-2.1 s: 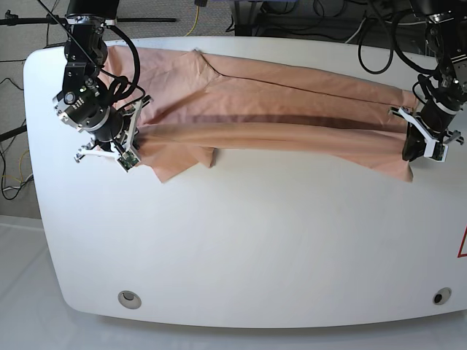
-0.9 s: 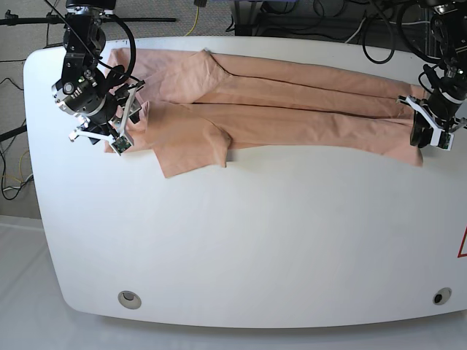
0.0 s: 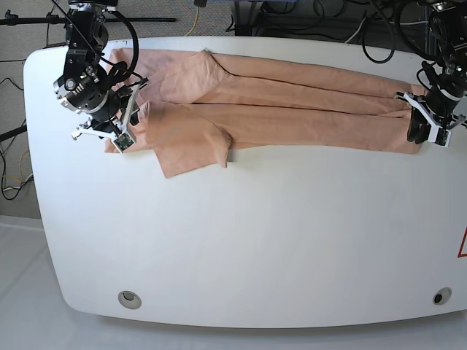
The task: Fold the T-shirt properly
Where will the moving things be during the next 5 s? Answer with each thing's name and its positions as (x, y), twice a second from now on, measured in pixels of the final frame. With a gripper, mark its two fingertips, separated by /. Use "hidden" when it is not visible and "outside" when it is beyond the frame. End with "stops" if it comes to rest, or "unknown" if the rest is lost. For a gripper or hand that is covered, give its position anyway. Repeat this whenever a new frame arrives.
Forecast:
peach T-shirt: (247, 107) (247, 107) (247, 107) (247, 107) (247, 107) (247, 108) (246, 112) (243, 120) (236, 127) (225, 134) (217, 139)
robot's left gripper: (417, 143)/(412, 141) (425, 146)/(411, 142) (422, 154)/(411, 151) (408, 146)/(402, 143) (409, 146)/(396, 140) (401, 144)/(389, 139) (386, 132)/(377, 129) (393, 137)/(381, 133) (397, 144)/(385, 139) stops
robot's right gripper: (133, 125)/(124, 131) (140, 128)/(119, 142) (168, 158)/(156, 164) (166, 136)/(162, 138) (182, 146)/(181, 147) (178, 140)/(172, 143) (168, 149)/(168, 149) (167, 163)/(164, 164) (172, 170)/(160, 172) (160, 180)/(144, 183) (157, 188)/(139, 191)

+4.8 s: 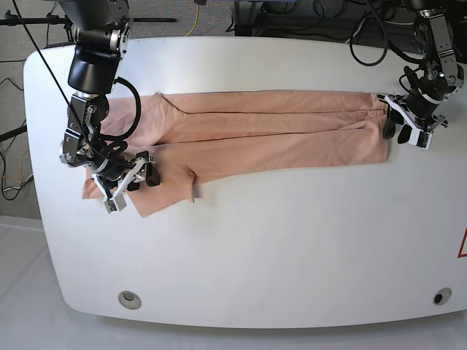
robot's right gripper: (156, 184)/(139, 187) (161, 193)/(144, 195) (164, 204)/(146, 207) (155, 204)/(137, 207) (152, 203)/(135, 203) (157, 204)/(140, 204) (161, 202)/(144, 203) (160, 192)/(145, 194) (159, 191)/(157, 191) (151, 189)/(150, 190) (149, 177)/(148, 177)

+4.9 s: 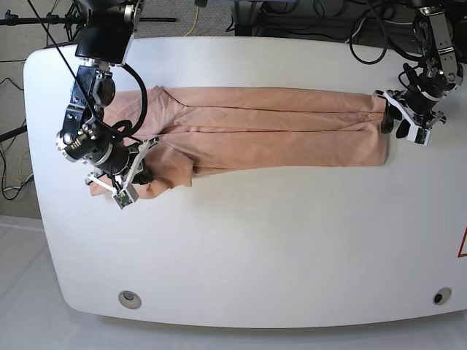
peach T-shirt: (222, 133) (224, 131) (223, 127) (223, 125) (223, 123) (221, 119) (218, 115) stops
robot's right gripper: (148, 180)/(147, 181) (146, 160)/(145, 160) (146, 146)/(145, 146) (142, 144)/(141, 144) (147, 136)/(146, 137) (148, 119)/(147, 119) (137, 109)/(136, 110) (138, 116)/(136, 117) (144, 119)/(141, 121) (152, 113)/(128, 126) (140, 119)/(136, 121)

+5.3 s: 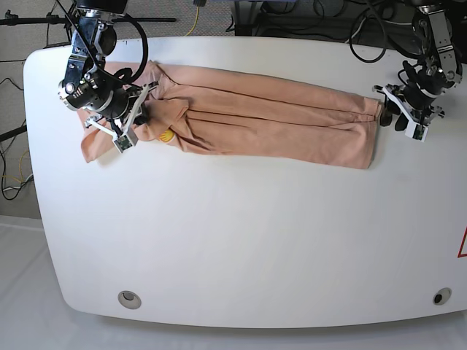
robot's right gripper: (145, 121)/(144, 121) (157, 127)/(155, 128) (151, 126)/(150, 126) (149, 129)/(148, 129) (148, 121)/(147, 121) stops

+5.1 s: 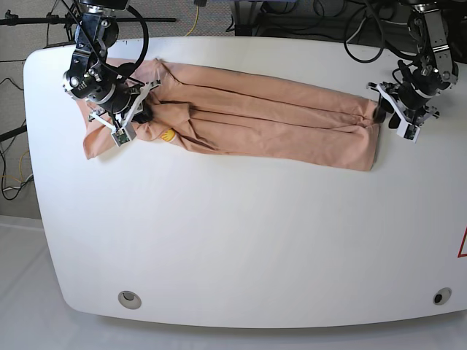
robot's left gripper: (390, 128)/(378, 123) (389, 126)/(377, 122) (400, 131)/(387, 127) (394, 144)/(379, 137) (392, 140)/(377, 133) (394, 137)/(380, 131) (397, 148)/(382, 141) (407, 150)/(391, 144) (406, 155)/(390, 149) (404, 155)/(388, 149) (399, 154)/(384, 148)
robot's right gripper: (148, 121)/(147, 121) (148, 120)/(147, 121) (147, 120)/(146, 120) (148, 120)/(147, 120) (148, 120)/(147, 121) (148, 120)/(147, 121) (147, 149)/(145, 150) (146, 151)/(144, 152) (157, 139)/(137, 149) (156, 150)/(136, 159) (159, 152)/(139, 160)

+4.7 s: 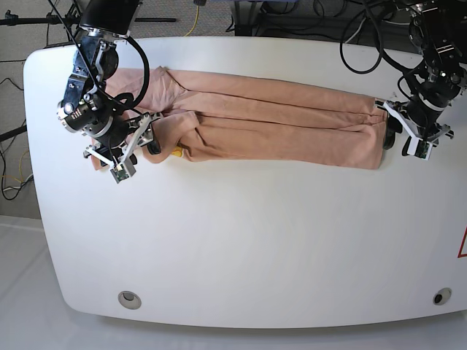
robot's right gripper: (157, 153)/(137, 162) (158, 153)/(139, 161) (157, 155)/(141, 161) (151, 150)/(150, 150) (145, 160)/(144, 160) (144, 139)/(143, 139) (146, 138)/(143, 140) (155, 157)/(135, 165) (158, 160)/(140, 166) (155, 157)/(140, 163) (149, 157)/(148, 158)

